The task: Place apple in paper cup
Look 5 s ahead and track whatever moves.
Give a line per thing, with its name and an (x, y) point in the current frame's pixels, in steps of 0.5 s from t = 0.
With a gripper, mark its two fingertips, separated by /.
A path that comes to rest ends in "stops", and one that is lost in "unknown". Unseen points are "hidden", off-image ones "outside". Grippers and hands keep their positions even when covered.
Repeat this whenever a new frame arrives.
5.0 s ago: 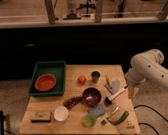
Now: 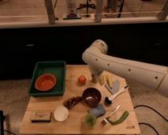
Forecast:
robot's right gripper: (102, 85)/(91, 70) (99, 84)/(87, 71) (97, 84)/(84, 71) (95, 84)/(83, 72) (95, 84)/(82, 73) (94, 83)/(81, 73) (93, 83)/(80, 73) (93, 83)/(79, 74) (92, 82)/(79, 74) (90, 83)/(77, 75) (89, 85)/(77, 75)

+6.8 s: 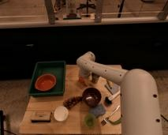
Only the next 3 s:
red apple: (82, 80) (81, 80) (79, 80) (78, 80) (76, 80) (75, 80) (73, 80)
robot's right gripper: (85, 84)/(81, 80) (83, 81)/(82, 81) (81, 80)/(80, 79) (78, 78)/(77, 77) (74, 76)/(74, 76) (72, 78)/(71, 77) (71, 80)/(70, 79)

